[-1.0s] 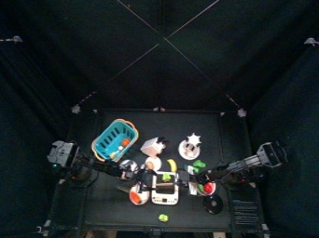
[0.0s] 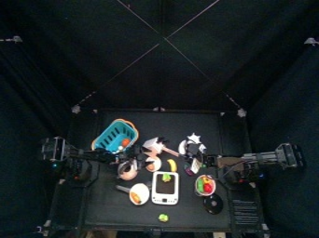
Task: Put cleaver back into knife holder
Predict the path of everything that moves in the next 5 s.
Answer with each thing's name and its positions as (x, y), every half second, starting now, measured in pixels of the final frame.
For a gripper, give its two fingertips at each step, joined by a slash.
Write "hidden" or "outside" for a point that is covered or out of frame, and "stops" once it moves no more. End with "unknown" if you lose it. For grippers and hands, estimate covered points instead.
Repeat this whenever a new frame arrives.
pink toy cleaver: (173, 153) (172, 151) (172, 151) (172, 152) (171, 151) (170, 152) (168, 152) (166, 151) (164, 150) (162, 149) (161, 149)
robot's left gripper: (152, 153)/(153, 164) (152, 154)/(154, 164) (152, 151)/(156, 161) (153, 150)/(156, 160) (148, 148)/(150, 156) (148, 146)/(149, 149) (146, 143)/(147, 146) stops
robot's right gripper: (183, 160)/(184, 155) (182, 157)/(184, 153) (181, 157)/(183, 153) (181, 158)/(183, 154) (180, 157)/(183, 153) (179, 156)/(181, 153) (176, 155)/(179, 152) (173, 156)/(175, 152) (171, 154)/(174, 150) (170, 155)/(173, 151) (168, 153)/(170, 149)

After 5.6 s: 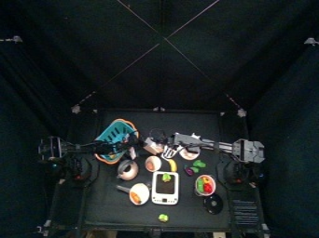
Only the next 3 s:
robot's right gripper: (168, 153)/(171, 149) (168, 151)/(170, 148) (165, 150)/(168, 146) (162, 149)/(164, 146) (160, 148)/(162, 144) (158, 148)/(161, 143) (158, 149)/(162, 141)

